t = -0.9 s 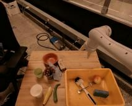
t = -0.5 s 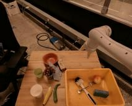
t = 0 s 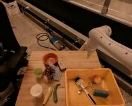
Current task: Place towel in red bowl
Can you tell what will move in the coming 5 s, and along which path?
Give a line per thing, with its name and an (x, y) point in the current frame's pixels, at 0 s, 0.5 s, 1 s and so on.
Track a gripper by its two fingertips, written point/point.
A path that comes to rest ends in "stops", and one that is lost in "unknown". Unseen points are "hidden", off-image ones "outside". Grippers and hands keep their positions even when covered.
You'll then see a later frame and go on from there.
robot's right gripper: (88, 58)/(79, 50) (88, 58)/(79, 50) (88, 58)/(79, 50) (85, 57)/(76, 49) (72, 57)/(62, 50) (67, 57)/(57, 52) (65, 58)/(54, 56) (59, 62)/(47, 61) (59, 62)/(48, 61) (54, 65)/(43, 65) (54, 67)/(44, 68)

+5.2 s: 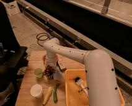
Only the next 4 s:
light gray towel: (56, 72) (56, 72) (56, 70) (56, 62) (57, 53) (55, 56) (54, 58) (52, 59) (52, 59)
robot's right gripper: (55, 67)/(44, 68) (54, 68)/(50, 68) (52, 66)/(51, 66) (56, 57)/(55, 57) (57, 48)/(56, 48) (56, 51)/(55, 51) (55, 55)/(53, 53) (56, 58)/(47, 51) (56, 58)/(47, 51)

